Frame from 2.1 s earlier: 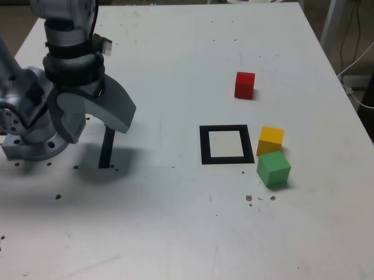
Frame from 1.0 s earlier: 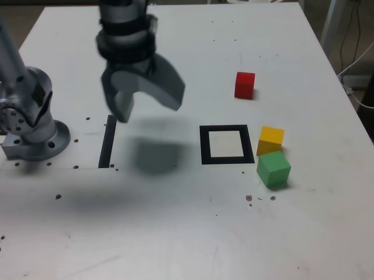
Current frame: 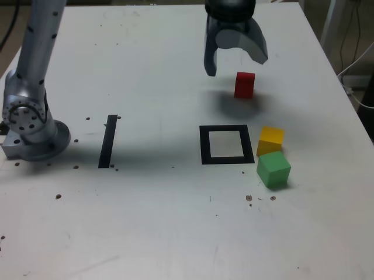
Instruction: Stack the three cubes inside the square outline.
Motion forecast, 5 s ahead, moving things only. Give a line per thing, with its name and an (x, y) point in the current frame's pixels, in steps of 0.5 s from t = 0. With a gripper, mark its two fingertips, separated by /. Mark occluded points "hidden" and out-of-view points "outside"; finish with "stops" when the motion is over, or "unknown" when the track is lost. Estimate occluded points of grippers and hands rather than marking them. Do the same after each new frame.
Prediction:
red cube: (245, 86) (245, 86) (245, 86) (245, 86) (228, 92) (212, 97) (211, 128) (223, 136) (224, 137) (226, 139) (227, 140)
gripper: (260, 74)/(216, 69) (263, 86)/(223, 81) (254, 85)/(231, 83) (253, 91)/(237, 89) (244, 90)/(235, 89) (215, 104)/(204, 103) (216, 133)/(202, 131) (228, 142)/(214, 140) (252, 142)/(212, 138) (257, 138)/(209, 133) (264, 111)/(211, 107)

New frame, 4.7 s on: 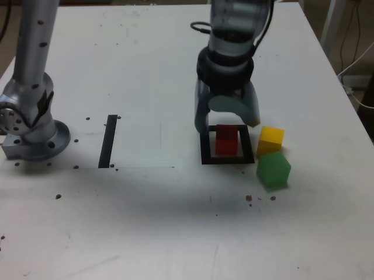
yellow cube: (270, 142) (270, 142) (270, 142) (270, 142) (270, 142) (271, 143) (274, 137) (275, 120) (262, 114) (241, 114) (229, 117)
gripper: (256, 129)/(207, 124) (280, 112)/(226, 106) (301, 131)/(247, 120) (303, 141)/(255, 131) (300, 150)/(256, 141) (296, 156)/(259, 148) (280, 151)/(266, 149) (279, 143)/(274, 142) (247, 101)/(242, 100) (222, 117)/(218, 117) (228, 128)/(224, 127)

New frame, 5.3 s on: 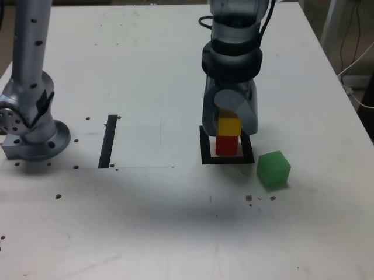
green cube: (273, 169) (273, 169) (273, 169) (273, 169) (273, 169) (273, 169) (273, 169) (271, 164) (268, 156) (265, 149) (230, 98)
gripper: (231, 130)/(222, 129) (266, 133)/(219, 129) (270, 133)/(217, 129) (273, 130)/(216, 127) (291, 145)/(231, 146) (291, 150)/(238, 155) (301, 168)/(256, 172) (269, 175)/(257, 176) (264, 175)/(258, 175) (259, 154)/(253, 155) (227, 99)/(220, 99)

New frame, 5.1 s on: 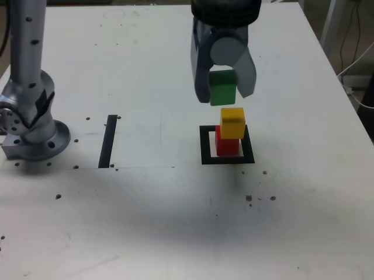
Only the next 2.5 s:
green cube: (223, 87) (226, 101) (230, 101) (232, 100) (230, 108) (230, 108)
gripper: (220, 95)/(214, 95) (224, 109)/(215, 108) (232, 105)/(221, 104) (258, 107)/(220, 105) (269, 108)/(215, 105) (251, 94)/(195, 91)

